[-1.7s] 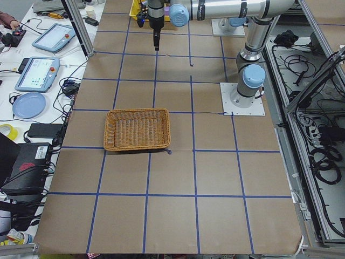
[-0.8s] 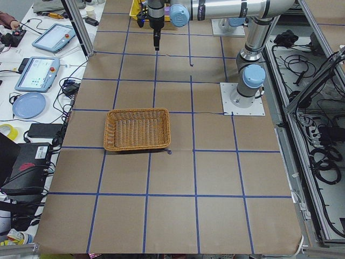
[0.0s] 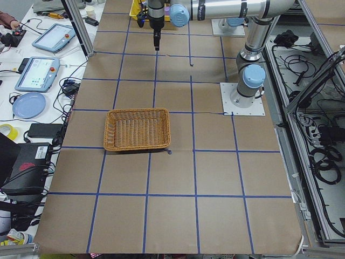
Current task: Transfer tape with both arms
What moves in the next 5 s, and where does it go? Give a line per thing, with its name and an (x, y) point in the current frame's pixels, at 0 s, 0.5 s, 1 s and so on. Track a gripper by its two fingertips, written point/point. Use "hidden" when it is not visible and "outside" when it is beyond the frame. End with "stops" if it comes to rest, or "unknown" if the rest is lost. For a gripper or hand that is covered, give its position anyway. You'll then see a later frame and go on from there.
robot's right gripper: outside outside outside outside outside (160, 4)/outside (161, 6)/(160, 4) (158, 1)/(157, 0) outside (143, 7)/(142, 5) (138, 31)/(138, 29)

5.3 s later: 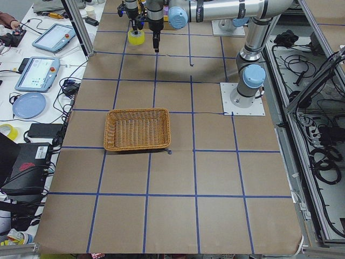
yellow tape roll: (136, 37) (136, 45) (137, 52) (137, 52) (137, 52) (137, 52) (137, 52) (137, 52) (137, 52) (139, 53) (140, 54)
robot's left gripper: (157, 53)/(158, 42) (157, 53)/(158, 43) (156, 53)/(157, 42) (148, 49)/(149, 38) (142, 44)/(144, 33) (136, 46)/(138, 35) (130, 50)/(132, 39) (132, 57)/(134, 47) (136, 63)/(137, 53) (137, 61)/(139, 55) (138, 59)/(138, 56)
robot's right gripper: (137, 39)/(137, 38) (138, 48)/(139, 47) (137, 46)/(138, 39) (143, 28)/(144, 20) (156, 3)/outside outside outside stops

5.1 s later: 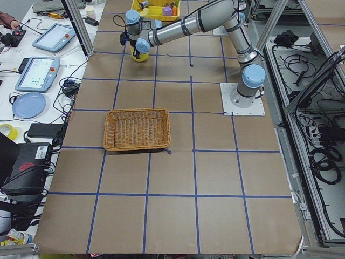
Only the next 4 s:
yellow tape roll: (140, 53) (140, 80) (142, 102) (146, 116) (143, 130) stops
robot's left gripper: (136, 61)/(136, 59) (132, 81)/(133, 78) (140, 116)/(141, 112) (143, 134)/(144, 131) (136, 138)/(138, 130) (134, 104)/(136, 92) (144, 65)/(144, 54) (148, 46)/(148, 34) (151, 44)/(151, 33)

